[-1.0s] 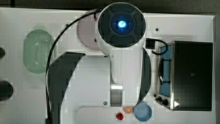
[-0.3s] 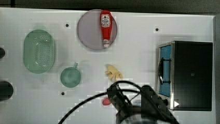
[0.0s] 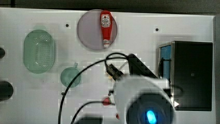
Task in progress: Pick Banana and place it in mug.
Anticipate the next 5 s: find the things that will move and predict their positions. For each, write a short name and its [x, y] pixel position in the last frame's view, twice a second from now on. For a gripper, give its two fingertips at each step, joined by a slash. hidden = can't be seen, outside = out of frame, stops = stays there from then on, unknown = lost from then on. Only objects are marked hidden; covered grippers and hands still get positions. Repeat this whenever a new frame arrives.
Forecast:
yellow peeled banana: [114, 73] [114, 73] [114, 73] [112, 73] [112, 72] [114, 72] hidden hidden [58, 71] hidden hidden
gripper: [131, 89]/[114, 72] [121, 88]/[107, 79] [122, 75]/[108, 73] [121, 80]/[108, 79] [116, 74]/[110, 73] [120, 77]/[114, 77] [120, 71]/[111, 70] [84, 85]/[75, 84] [61, 90]/[53, 88] [67, 84]/[62, 81] [80, 83]/[69, 76]

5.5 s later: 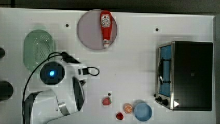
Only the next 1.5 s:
gripper: [78, 80]/[65, 70] [103, 74]/[89, 58] [129, 77]/[115, 55] [129, 81]/[115, 60]

